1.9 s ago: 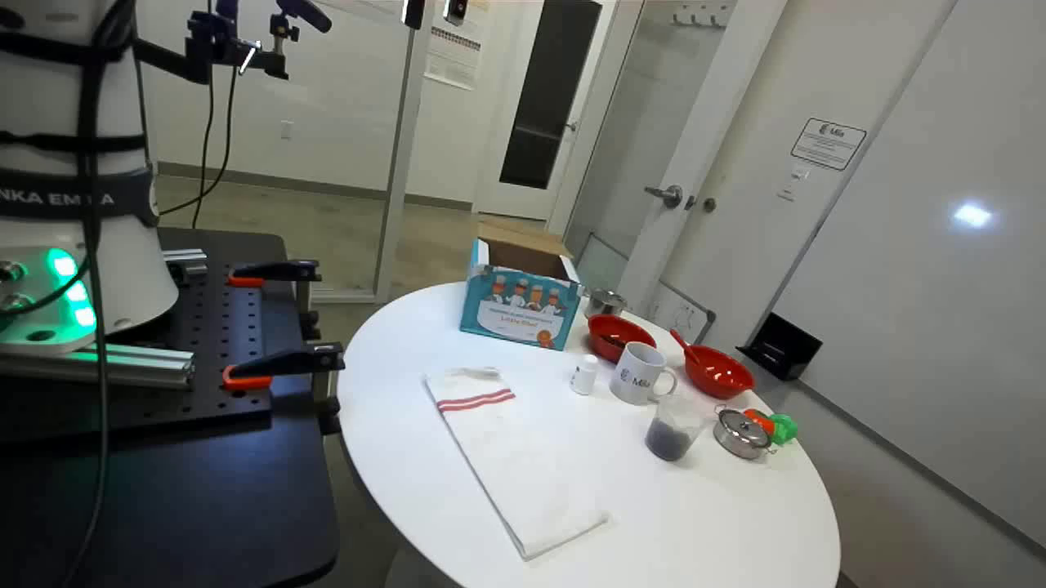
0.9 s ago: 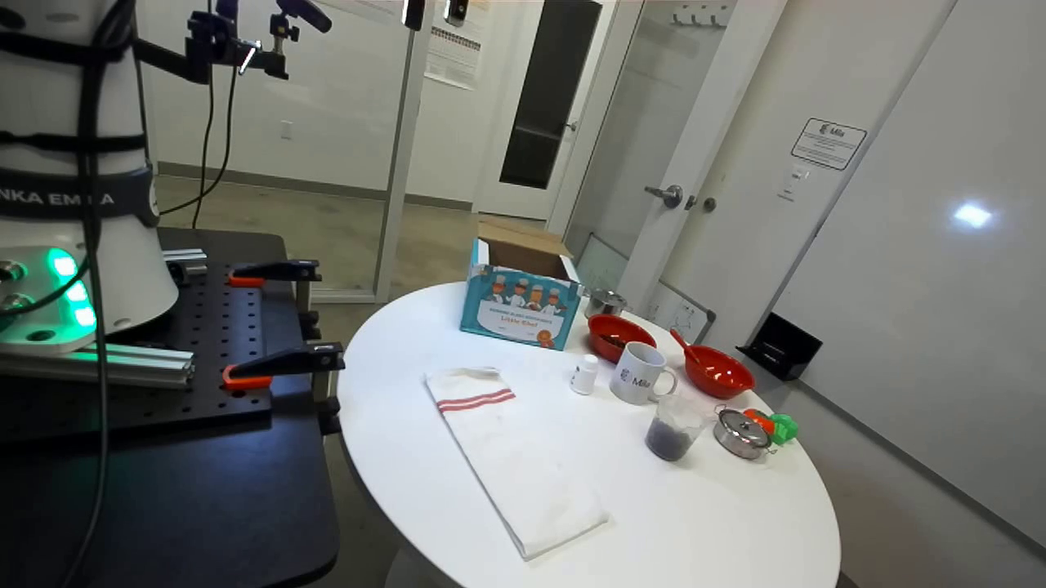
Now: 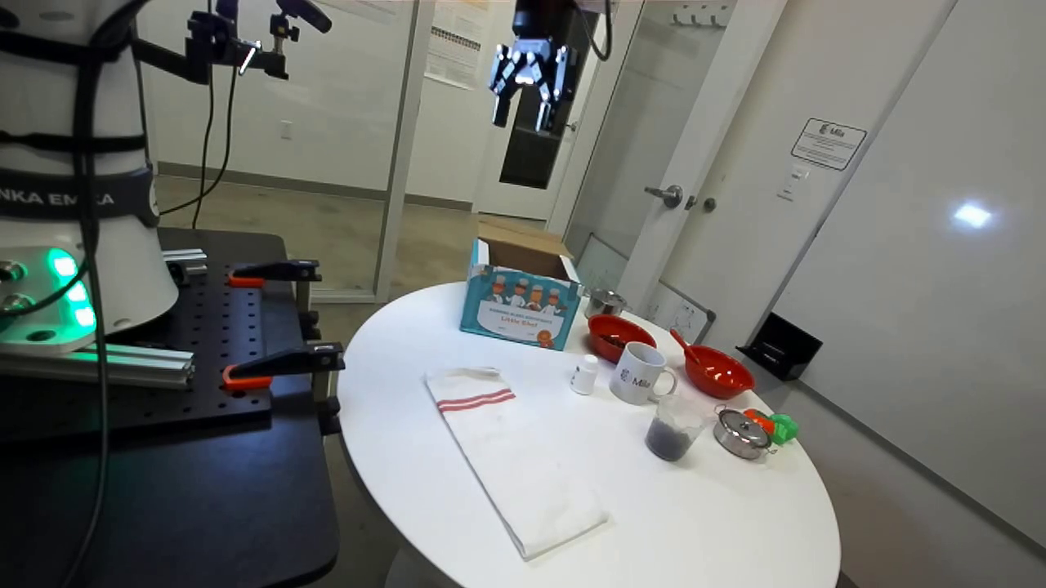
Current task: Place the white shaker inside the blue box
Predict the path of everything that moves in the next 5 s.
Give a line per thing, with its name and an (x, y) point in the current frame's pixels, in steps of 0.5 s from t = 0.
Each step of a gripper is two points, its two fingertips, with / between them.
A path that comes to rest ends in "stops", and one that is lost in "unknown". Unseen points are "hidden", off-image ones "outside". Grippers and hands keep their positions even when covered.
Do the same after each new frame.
gripper: (543, 138)/(502, 130) (591, 164)/(546, 156) (590, 165)/(546, 157) (619, 192)/(579, 180) (636, 238)/(597, 223) (634, 283)/(598, 263) (616, 314)/(583, 290) (608, 332)/(577, 306) (610, 336)/(579, 311) (605, 339)/(573, 317) (618, 357)/(585, 334)

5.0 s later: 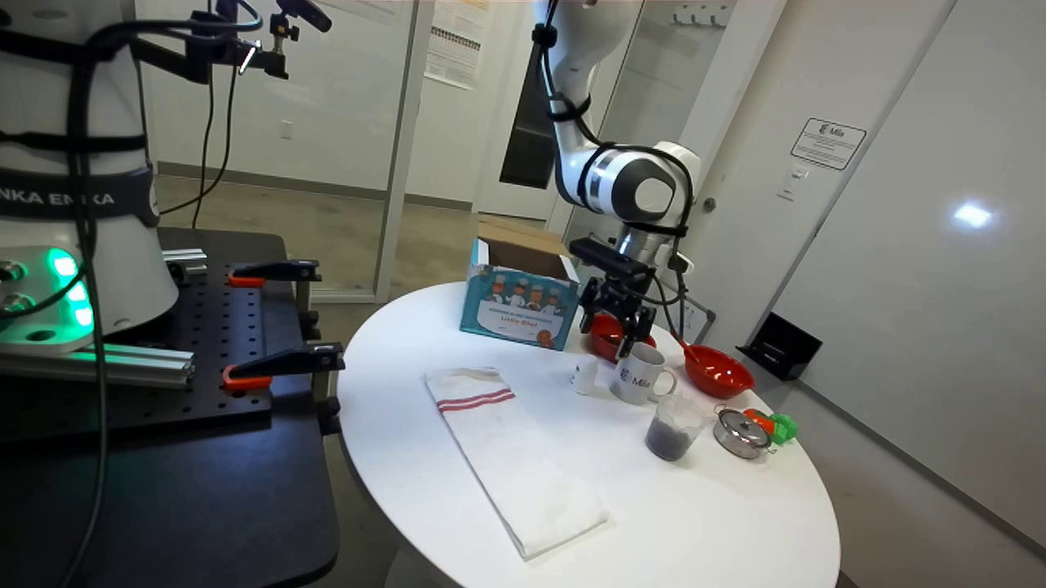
white shaker: (585, 374) (585, 374) (585, 374) (585, 374) (588, 375) (587, 363) (588, 343) (596, 319) (593, 296) (579, 266) (559, 243)
gripper: (618, 357)/(585, 334) (615, 371)/(583, 346) (625, 368)/(595, 343) (616, 374)/(587, 349) (604, 381)/(585, 363) (596, 374)/(584, 362) (600, 346)/(587, 334) (609, 325)/(595, 313) (607, 301)/(592, 291) (591, 270)/(575, 261) (573, 243)/(556, 236)

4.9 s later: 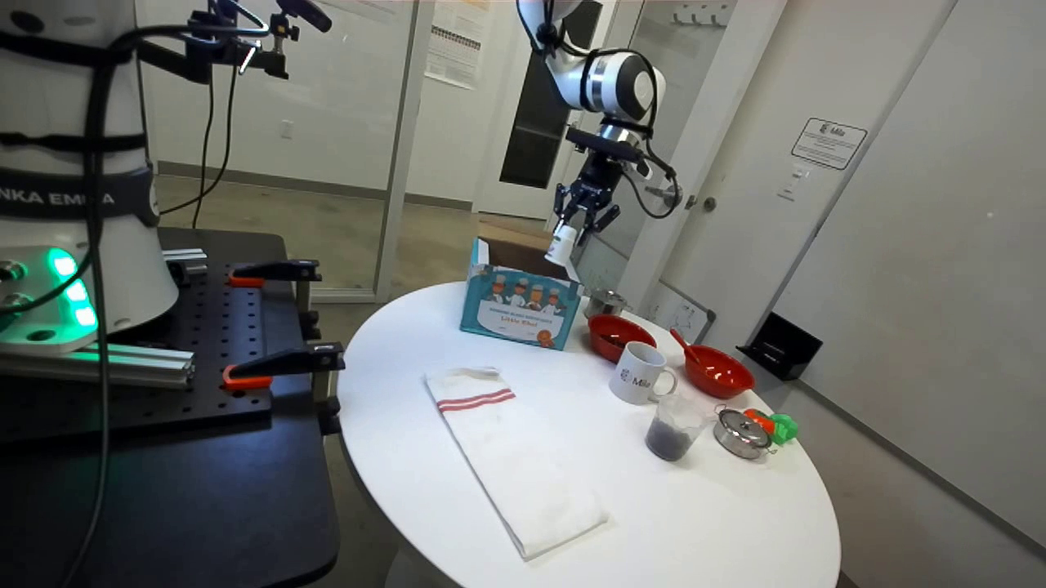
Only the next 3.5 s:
white shaker: (561, 245) (548, 233) (545, 245) (542, 260) (539, 274) hidden hidden hidden
gripper: (574, 248)/(557, 240) (561, 234)/(544, 228) (556, 248)/(540, 242) (553, 262)/(538, 256) (550, 276)/(535, 269) (552, 288)/(537, 282) (558, 287)/(532, 276) (565, 278)/(532, 265)

